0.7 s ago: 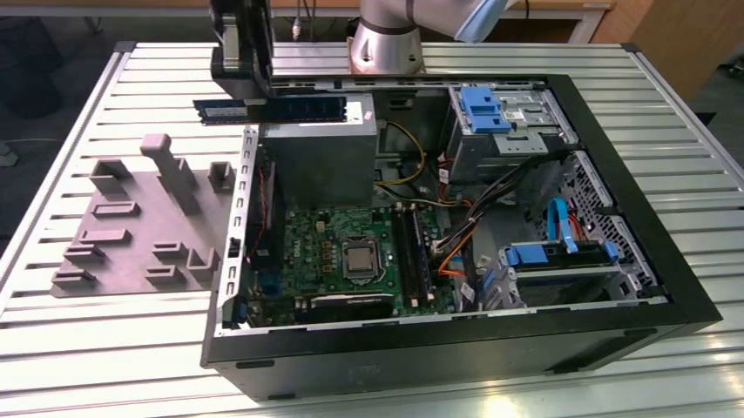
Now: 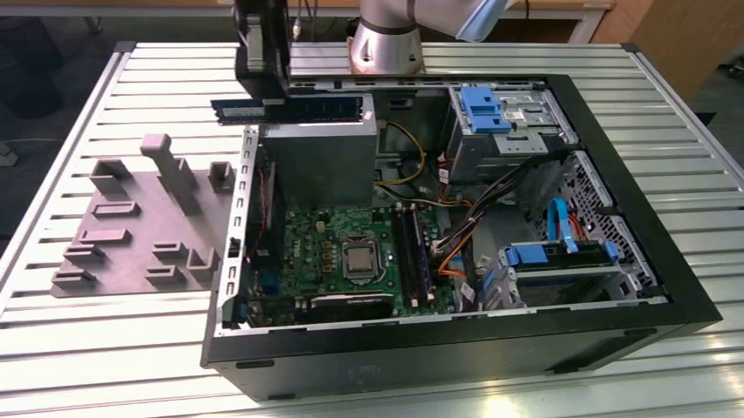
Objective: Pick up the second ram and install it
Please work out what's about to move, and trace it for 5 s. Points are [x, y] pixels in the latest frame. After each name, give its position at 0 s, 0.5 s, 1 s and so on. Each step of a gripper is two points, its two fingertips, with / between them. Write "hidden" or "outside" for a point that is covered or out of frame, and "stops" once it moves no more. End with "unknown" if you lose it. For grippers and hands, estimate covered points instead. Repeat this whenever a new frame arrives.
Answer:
blue RAM stick: [287, 110] [303, 110] [319, 110] [333, 110] [348, 110] [352, 110] stops
gripper: [283, 123]/[283, 127] [299, 123]/[299, 126] [314, 123]/[314, 126] [329, 123]/[329, 126] [342, 123]/[342, 126] stops

